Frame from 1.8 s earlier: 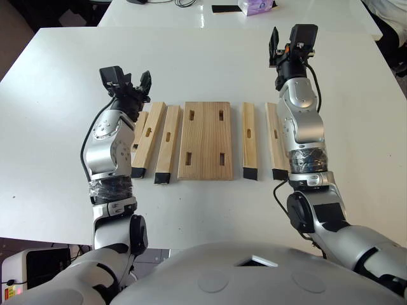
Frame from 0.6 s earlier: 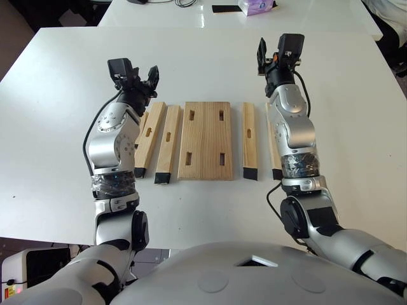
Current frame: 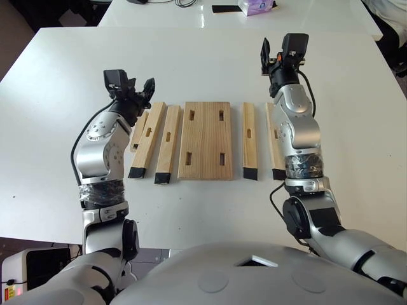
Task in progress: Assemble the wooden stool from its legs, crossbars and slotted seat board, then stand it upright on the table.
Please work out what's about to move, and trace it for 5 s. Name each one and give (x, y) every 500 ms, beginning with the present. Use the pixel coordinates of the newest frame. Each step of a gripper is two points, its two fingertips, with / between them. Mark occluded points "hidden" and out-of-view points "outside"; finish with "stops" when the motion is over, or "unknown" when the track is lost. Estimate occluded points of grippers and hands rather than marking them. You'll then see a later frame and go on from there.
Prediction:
wooden crossbar: (139, 132) (139, 132) (139, 132) (139, 131) (139, 131) (138, 131) (143, 110) (157, 58) (186, 22) (215, 49) (235, 70)
left gripper: (134, 78)/(153, 78) (130, 91)/(147, 92) (125, 105)/(142, 107) (125, 116)/(141, 119) (132, 125)/(147, 130) (131, 133)/(145, 137) (136, 119)/(149, 122) (150, 72)/(163, 74) (176, 47)/(188, 50) (196, 72)/(206, 83) (211, 91)/(219, 106)
right gripper: (265, 37)/(285, 37) (266, 43)/(285, 44) (268, 49)/(286, 50) (272, 53)/(290, 54) (281, 55)/(298, 57) (287, 60)/(304, 62) (285, 56)/(303, 57) (270, 37)/(290, 37) (234, 26)/(253, 18) (239, 57)/(244, 42) (240, 70)/(238, 53)

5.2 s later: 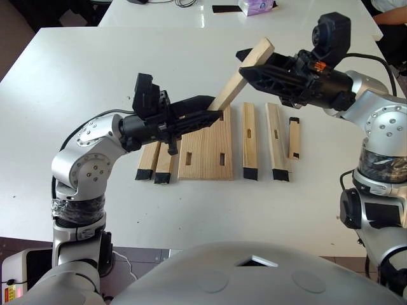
wooden crossbar: (240, 78) (241, 83) (257, 77) (272, 91) (287, 119) (286, 119) (283, 117) (279, 116) (284, 115) (291, 117) (292, 118)
left gripper: (215, 97)/(223, 113) (216, 100)/(224, 116) (213, 87)/(222, 102) (200, 68)/(211, 77) (181, 46)/(194, 45) (181, 48)/(194, 47) (182, 50)/(196, 49) (185, 51)/(199, 51) (185, 52)/(199, 52) (179, 52)/(193, 52) (179, 53)/(193, 53)
right gripper: (239, 70)/(236, 55) (236, 73)/(235, 63) (251, 69)/(254, 59) (266, 87)/(269, 76) (280, 119)/(281, 109) (278, 119)/(280, 107) (274, 117)/(276, 106) (269, 114)/(272, 104) (275, 113)/(278, 103) (288, 118)/(293, 102) (282, 104)/(290, 88)

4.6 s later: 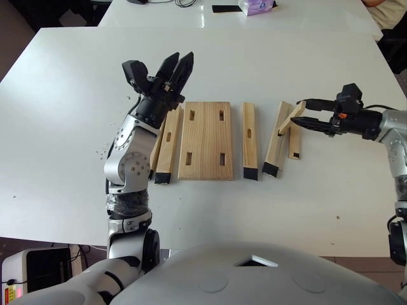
left gripper: (178, 52)/(192, 52) (179, 54)/(193, 53) (180, 55)/(194, 54) (180, 56)/(194, 55) (175, 58)/(189, 56) (168, 65)/(181, 62) (164, 69)/(177, 66) (163, 72)/(176, 68) (163, 74)/(176, 71) (159, 77)/(172, 74) (159, 79)/(172, 75)
right gripper: (291, 119)/(296, 102) (280, 100)/(289, 85) (270, 87)/(281, 72) (260, 94)/(270, 77) (250, 115)/(256, 92) (254, 148)/(258, 129) (260, 166)/(263, 149) (269, 160)/(274, 144) (278, 154)/(285, 139) (273, 148)/(286, 143) (266, 152)/(282, 148)

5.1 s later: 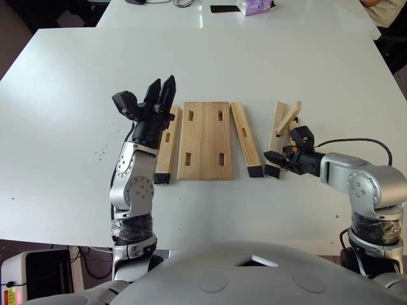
wooden crossbar: (289, 118) hidden hidden hidden hidden (289, 16) (294, 22) (282, 35) (256, 58) (205, 106) (208, 121)
wooden leg with black tip: (276, 140) (278, 95) (280, 51) (282, 6) (259, 16) (230, 52) (225, 56) (214, 59) (194, 70) (158, 103) (167, 120)
left gripper: (160, 79)/(172, 75) (175, 53)/(189, 50) (191, 26)/(206, 25) (207, 0)/(223, 0) (213, 0)/(237, 0) (219, 10)/(239, 23) (238, 16)/(243, 31) (230, 27)/(235, 42) (210, 46)/(216, 62) (174, 90)/(178, 107) (182, 107)/(186, 124)
right gripper: (264, 154)/(280, 149) (268, 110)/(283, 106) (271, 65)/(285, 63) (275, 21)/(287, 20) (270, 71)/(280, 48) (257, 107)/(263, 82) (258, 114)/(263, 89) (257, 113)/(261, 90) (264, 110)/(268, 89) (291, 103)/(305, 87) (290, 98)/(304, 82)

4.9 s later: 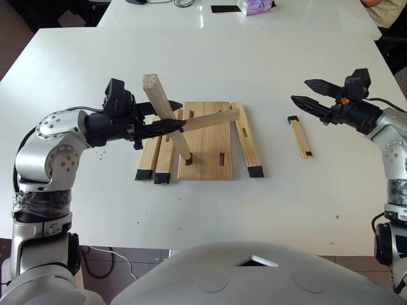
wooden crossbar: (209, 120) (205, 127) (202, 133) (214, 136) (214, 142) stops
wooden leg with black tip: (152, 142) (152, 142) (152, 142) (152, 142) (152, 142) (152, 142) (152, 142) (152, 142) (152, 142) (153, 144) (143, 119)
wooden leg with black tip: (168, 119) (164, 125) (159, 131) (172, 136) (172, 137) (169, 140) stops
left gripper: (182, 105)/(186, 122) (179, 114)/(182, 132) (176, 122)/(178, 141) (189, 128)/(191, 147) (190, 130)/(189, 150) (175, 145)/(190, 161) (151, 134)/(165, 151) (138, 130)/(152, 146) (141, 139)/(157, 151) (140, 148)/(156, 156) (130, 133)/(148, 136)
right gripper: (291, 97)/(305, 81) (286, 102)/(299, 87) (280, 106)/(294, 92) (272, 116)/(286, 102) (261, 121)/(274, 109) (264, 120)/(277, 109) (275, 114)/(290, 103) (286, 106)/(303, 98) (290, 106)/(308, 99) (289, 111)/(307, 105) (288, 103)/(308, 97)

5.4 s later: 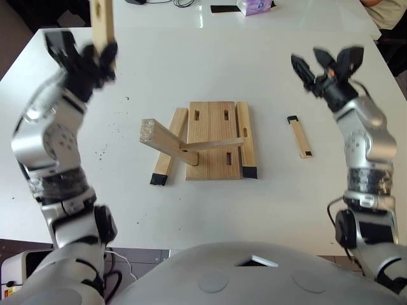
wooden leg with black tip: (102, 16) (147, 5) (190, 0) (230, 14) (246, 27) (249, 28) (259, 27) (275, 107) (269, 133) (266, 132) (261, 137)
left gripper: (91, 44)/(114, 43) (135, 13)/(161, 12) (183, 0)/(203, 11) (207, 26)/(223, 53) (207, 46)/(224, 79) (202, 48)/(218, 81) (175, 44)/(189, 66) (104, 44)/(114, 32) (91, 51)/(101, 36) (97, 57)/(110, 43) (118, 66)/(134, 56)
right gripper: (292, 55)/(314, 48) outside (286, 0)/(296, 0) (284, 0)/(292, 0) (284, 0)/(289, 0) (284, 0)/(287, 0) (273, 17)/(276, 14) (271, 105)/(271, 83) (261, 137)/(261, 114) (258, 133)/(259, 112) (252, 143)/(251, 120)

